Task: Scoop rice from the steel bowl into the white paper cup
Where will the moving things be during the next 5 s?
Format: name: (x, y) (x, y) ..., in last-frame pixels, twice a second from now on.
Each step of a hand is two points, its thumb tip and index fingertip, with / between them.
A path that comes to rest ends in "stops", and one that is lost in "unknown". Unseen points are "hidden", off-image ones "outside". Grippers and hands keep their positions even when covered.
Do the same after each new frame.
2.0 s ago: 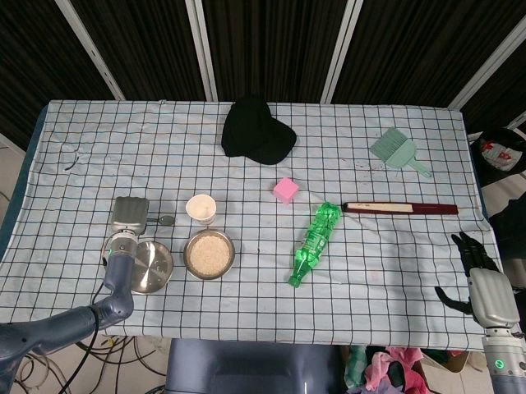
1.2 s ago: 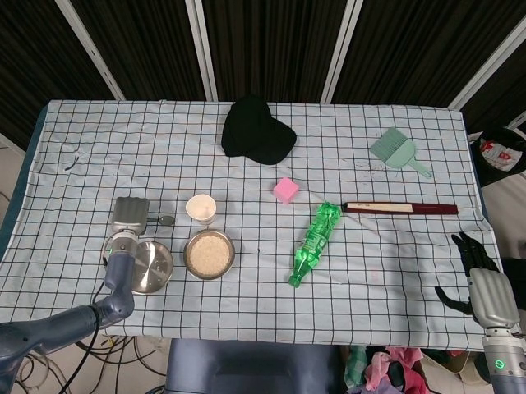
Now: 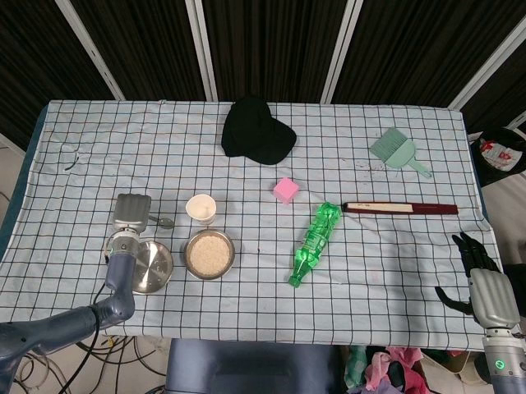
metal spoon: (152, 218) (159, 213) (175, 215) (195, 221) (206, 227) (211, 230) (208, 232) (207, 238) (207, 241) (205, 242) (201, 240)
left robot hand: (146, 213)/(142, 216) (156, 203)/(151, 209) (179, 199)/(171, 208) (208, 206)/(196, 214) (224, 217)/(211, 218) (229, 226)/(216, 221) (225, 229)/(213, 224) (226, 234)/(213, 229) (223, 234)/(211, 231) (216, 231)/(205, 231) (210, 225)/(200, 228)

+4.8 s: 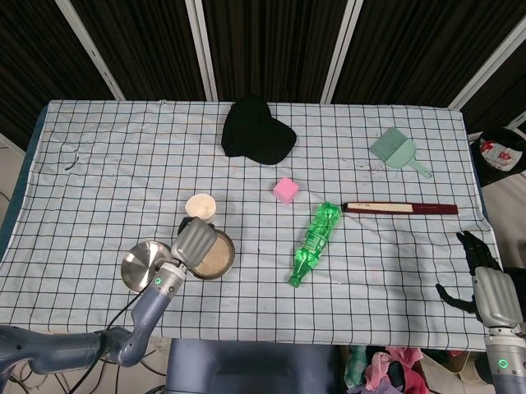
metal spoon: (202, 240) (199, 240) (196, 237) (193, 233) (195, 226) (188, 204) (182, 195) (183, 195) (190, 194) (198, 191) (201, 191)
left robot hand: (211, 227)/(201, 229) (209, 222)/(198, 226) (205, 218)/(194, 223) (200, 214)/(189, 221) (198, 204)/(187, 213) (192, 182)/(182, 193) (186, 173)/(177, 185) (190, 173)/(180, 184) (199, 176)/(188, 182) (214, 183)/(201, 182) (221, 188)/(207, 183)

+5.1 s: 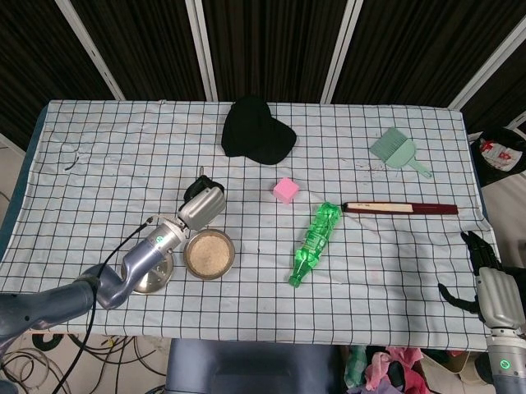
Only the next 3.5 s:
metal spoon: (201, 191) (196, 190) (173, 209) (141, 238) (148, 259) (148, 263) stops
left robot hand: (221, 188)/(207, 184) (212, 182)/(198, 181) (184, 190)/(172, 196) (150, 217)/(141, 227) (155, 234)/(147, 243) (150, 238)/(145, 245) (134, 231)/(123, 239) (85, 277)/(87, 222)

